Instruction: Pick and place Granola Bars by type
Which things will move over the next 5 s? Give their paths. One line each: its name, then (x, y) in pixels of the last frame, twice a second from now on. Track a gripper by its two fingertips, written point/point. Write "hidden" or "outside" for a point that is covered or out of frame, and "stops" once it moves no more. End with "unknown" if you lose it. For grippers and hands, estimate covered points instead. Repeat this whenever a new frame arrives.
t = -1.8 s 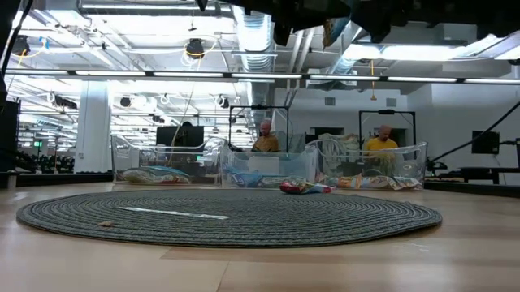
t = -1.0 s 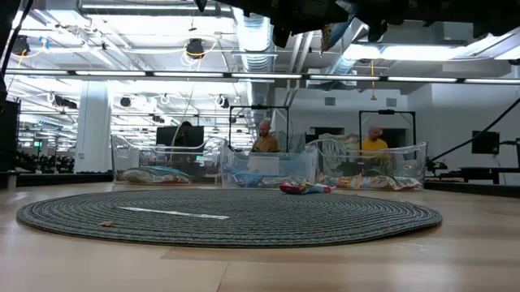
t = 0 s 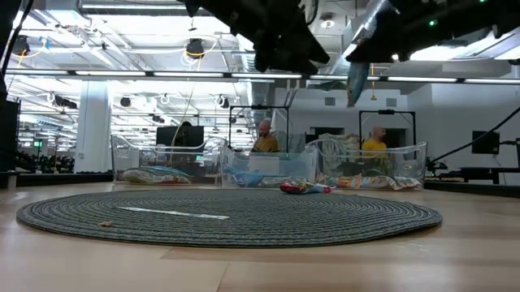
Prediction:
light blue granola bar: (358, 79) (372, 73) (370, 90) (368, 113) (377, 136) (386, 158) (395, 168) (393, 170) (385, 173) stops
robot's left gripper: (318, 71)/(328, 61) (313, 78)/(323, 68) (312, 80)/(322, 69) stops
robot's right gripper: (345, 59)/(347, 60) (362, 53)/(365, 52) (357, 75)/(361, 74) (356, 108)/(359, 107) (366, 140)/(369, 139) (370, 154)/(373, 153) (377, 169)/(380, 168) (376, 169)/(379, 167) (374, 169)/(382, 166) (363, 156)/(372, 154) (344, 99)/(351, 100)

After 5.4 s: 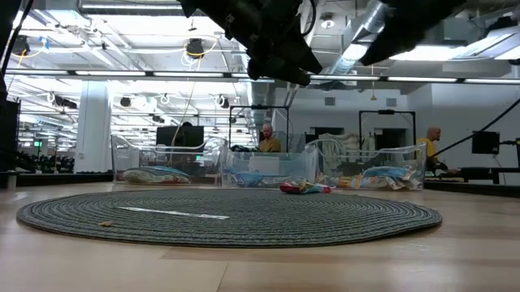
robot's left gripper: (309, 83)/(320, 72) (309, 83)/(320, 72) (304, 93)/(316, 81) (311, 85)/(324, 71) (311, 85)/(324, 70) (308, 87)/(323, 72) (297, 94)/(314, 82) (289, 93)/(306, 85) (300, 121)/(319, 114) (309, 152)/(330, 151) (292, 182)/(314, 183)
robot's right gripper: (360, 61)/(362, 64) (415, 38)/(404, 49) outside outside outside/(511, 1) (493, 28)/(464, 43) stops

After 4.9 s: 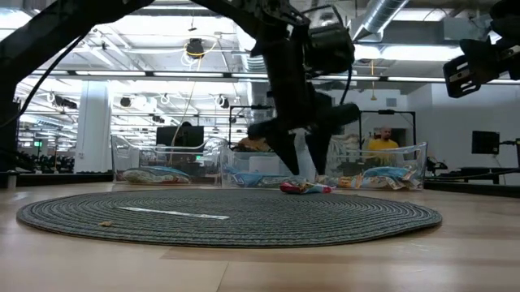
red and white granola bar: (306, 187) (306, 187) (306, 187) (311, 187) (315, 187) (348, 162) (387, 131) (374, 115) (312, 94) (257, 86) (220, 87)
round gray woven mat: (229, 217) (229, 217) (229, 217) (235, 216) (241, 216) (245, 216) (249, 217) stops
robot's left gripper: (293, 173)/(316, 174) (290, 183)/(313, 185) (289, 184)/(312, 186) (293, 194)/(316, 196) (299, 194)/(310, 196) (333, 180)/(341, 180) (385, 122)/(394, 120) (362, 111)/(369, 110) (303, 91)/(305, 91) (248, 74)/(249, 74) (218, 66)/(219, 67)

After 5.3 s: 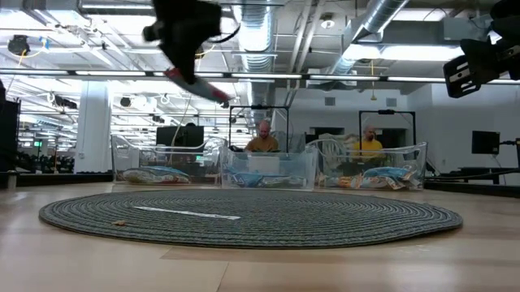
red and white granola bar: (197, 87) (168, 105) (168, 104) (169, 101) (172, 117) (171, 135) (170, 154) (173, 168) (175, 171) stops
robot's left gripper: (191, 81)/(192, 81) (158, 104)/(159, 105) (163, 103)/(164, 103) (164, 100)/(165, 100) (165, 112)/(165, 113) (169, 134)/(169, 134) (162, 149)/(162, 150) (161, 151)/(162, 154) (165, 146)/(166, 152) (214, 94)/(214, 93) (171, 109)/(159, 102)

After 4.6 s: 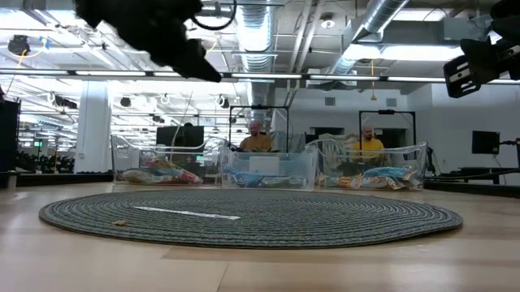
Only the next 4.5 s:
robot's left gripper: (221, 82)/(217, 78) (152, 112)/(136, 104) (96, 97)/(71, 89) (103, 73)/(84, 68) (107, 46)/(89, 39) (101, 40)/(81, 33) stops

